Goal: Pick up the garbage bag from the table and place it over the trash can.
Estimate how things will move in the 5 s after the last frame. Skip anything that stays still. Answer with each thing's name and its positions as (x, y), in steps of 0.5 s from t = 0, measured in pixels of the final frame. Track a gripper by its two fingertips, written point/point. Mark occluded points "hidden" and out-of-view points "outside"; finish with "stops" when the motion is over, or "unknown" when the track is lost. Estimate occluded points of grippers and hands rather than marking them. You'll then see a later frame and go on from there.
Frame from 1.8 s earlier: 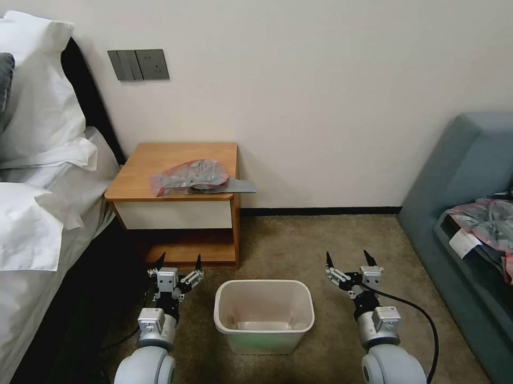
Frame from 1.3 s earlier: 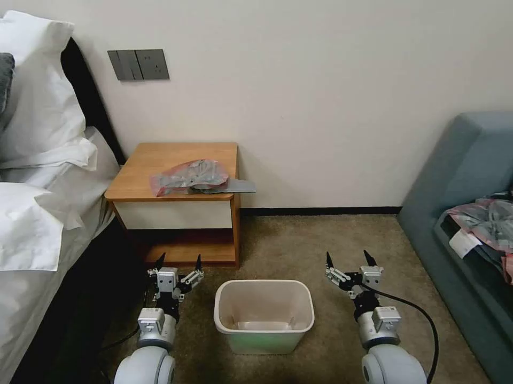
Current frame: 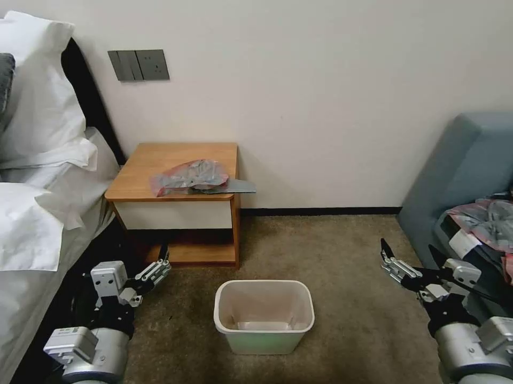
gray garbage bag with pink rim: (197, 178) (197, 178) (197, 178) (197, 178) (197, 178) (197, 178) (197, 178) (197, 178) (200, 208) (205, 246) (218, 288)
robot's left gripper: (119, 242)/(167, 238) (128, 245)/(174, 242) (123, 242)/(170, 239) (130, 242)/(176, 242) (130, 239)/(176, 239) (127, 242)/(173, 242) (126, 242)/(173, 241) (127, 240)/(174, 240) (128, 238)/(176, 238) (131, 235)/(178, 237) (135, 226)/(182, 228)
robot's right gripper: (429, 247)/(382, 240) (390, 234)/(353, 229) (356, 226)/(330, 218) (321, 217)/(311, 199) (283, 206)/(281, 185) (259, 203)/(258, 181) (247, 193)/(246, 177) (244, 184)/(244, 180) (247, 195)/(247, 195) (248, 231)/(248, 231) (258, 274)/(258, 273)

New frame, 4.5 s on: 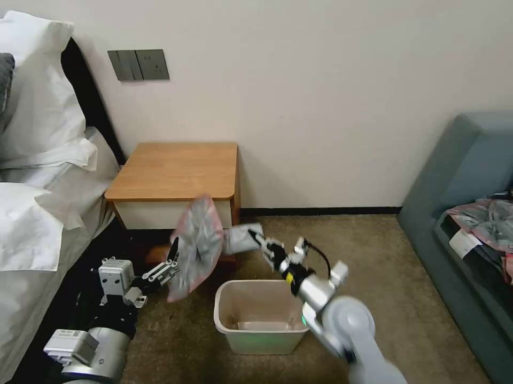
gray garbage bag with pink rim: (205, 246) (218, 288) (222, 300) (220, 309) (232, 306) (235, 306) (232, 302) (230, 303) (229, 304) (235, 305) (240, 304)
robot's left gripper: (131, 235)/(178, 237) (135, 226)/(182, 228) (134, 223)/(181, 225) (137, 222)/(184, 223) (151, 241)/(193, 244) (215, 259)/(252, 266) (231, 285)/(259, 290) (202, 283)/(226, 283) (188, 281)/(211, 280) (200, 291)/(221, 290) (206, 291)/(227, 291)
robot's right gripper: (248, 231)/(248, 231) (258, 274)/(258, 273) (276, 286)/(274, 283) (306, 296)/(295, 281) (320, 285)/(304, 265) (324, 290)/(308, 270) (318, 295)/(302, 274) (315, 299)/(300, 279) stops

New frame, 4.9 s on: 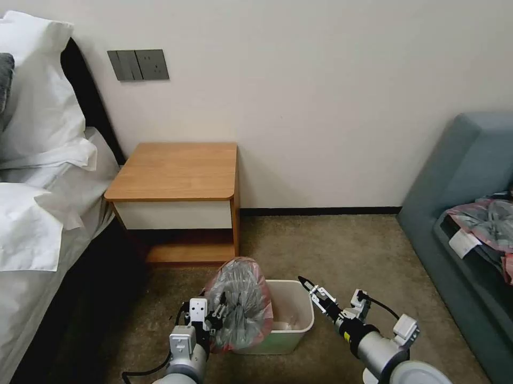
gray garbage bag with pink rim: (240, 305) (243, 303) (243, 303) (242, 297) (240, 286) (239, 284) (237, 286) (236, 284) (238, 281) (240, 279) (241, 277)
white plastic trash can: (264, 315) (264, 315) (265, 316) (266, 305) (268, 287) (267, 286) (266, 286) (267, 280) (262, 277) (256, 275) (249, 272)
robot's left gripper: (205, 291)/(225, 291) (214, 291)/(232, 292) (217, 297)/(234, 297) (225, 295)/(226, 295) (223, 270)/(224, 270) (223, 265)/(225, 265) (221, 265)/(222, 265) (222, 266)/(223, 266) (213, 264)/(214, 263) (204, 266)/(205, 265) (203, 264)/(204, 264)
robot's right gripper: (315, 298)/(298, 278) (313, 298)/(297, 278) (315, 301)/(298, 281) (306, 286)/(286, 271) (284, 289)/(258, 285) (283, 273)/(252, 274) (271, 266)/(241, 267) (257, 264)/(238, 266) (252, 260)/(249, 260) (266, 249)/(266, 249) (281, 239)/(280, 239)

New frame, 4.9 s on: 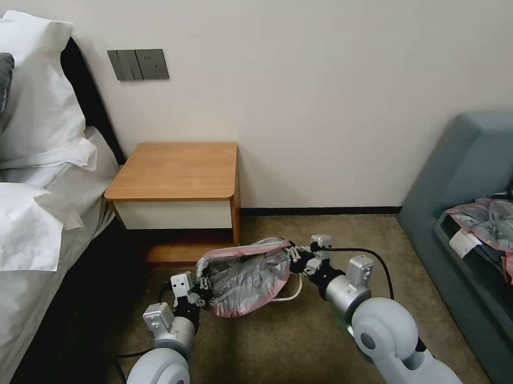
gray garbage bag with pink rim: (242, 278) (236, 274) (232, 272) (234, 272) (235, 272) (236, 271) (240, 268) (252, 265) (253, 263) (248, 256) (244, 251)
white plastic trash can: (252, 273) (239, 266) (236, 264) (237, 264) (239, 264) (240, 263) (245, 265) (256, 271) (254, 268) (249, 262) (244, 258)
robot's left gripper: (203, 264)/(204, 264) (197, 259)/(198, 259) (194, 258)/(195, 258) (196, 257)/(197, 256) (196, 254)/(198, 253) (199, 251)/(200, 251) (201, 253)/(202, 253) (212, 251)/(213, 251) (210, 251)/(212, 251) (206, 250)/(207, 250) (204, 249)/(205, 249)
robot's right gripper: (281, 238)/(281, 238) (290, 247)/(276, 252) (297, 250)/(267, 264) (279, 246)/(250, 267) (276, 246)/(255, 265) (272, 252)/(267, 257) (269, 240)/(268, 240) (290, 229)/(290, 229) (299, 233)/(299, 233) (318, 227)/(306, 233) (335, 224)/(309, 234)

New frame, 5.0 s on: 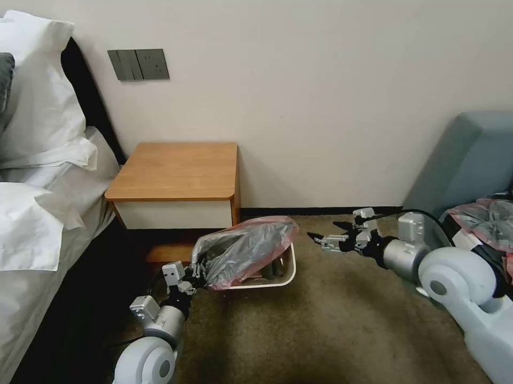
white plastic trash can: (244, 258) (244, 257) (245, 256) (245, 255) (245, 254) (246, 254) (246, 255) (246, 255) (245, 255) (242, 254) (236, 252)
robot's right gripper: (335, 224)/(309, 234) (278, 250)/(253, 241) (270, 263)/(244, 249) (275, 263)/(248, 248) (265, 257)/(245, 248) (256, 252)/(250, 250) (253, 255)/(253, 254) (254, 267)/(253, 267) (254, 291)/(254, 290) (263, 289)/(262, 289) (271, 287)/(270, 286)

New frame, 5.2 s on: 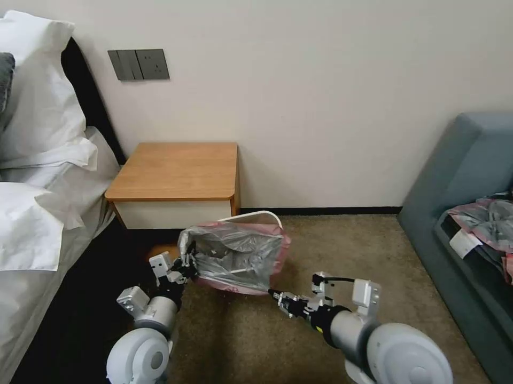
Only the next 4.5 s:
gray garbage bag with pink rim: (235, 257) (230, 255) (225, 253) (228, 246) (229, 246) (229, 246) (234, 241) (234, 236) (232, 233) (230, 230)
white plastic trash can: (233, 251) (229, 250) (224, 248) (227, 242) (227, 241) (228, 242) (232, 240) (233, 238) (233, 234) (233, 230)
robot's left gripper: (193, 240)/(194, 240) (180, 241)/(181, 241) (182, 242)/(183, 242) (188, 239)/(188, 239) (189, 240)/(190, 240) (190, 241)/(191, 240) (192, 241)/(193, 240) (195, 239)/(196, 239) (191, 236)/(192, 236) (189, 235)/(190, 234)
robot's right gripper: (280, 293)/(271, 291) (307, 263)/(282, 264) (294, 217)/(262, 221) (290, 219)/(261, 218) (283, 214)/(271, 214) (277, 214)/(276, 214) (282, 204)/(282, 204) (284, 202)/(284, 202) (287, 218)/(287, 218) (298, 211)/(294, 211)

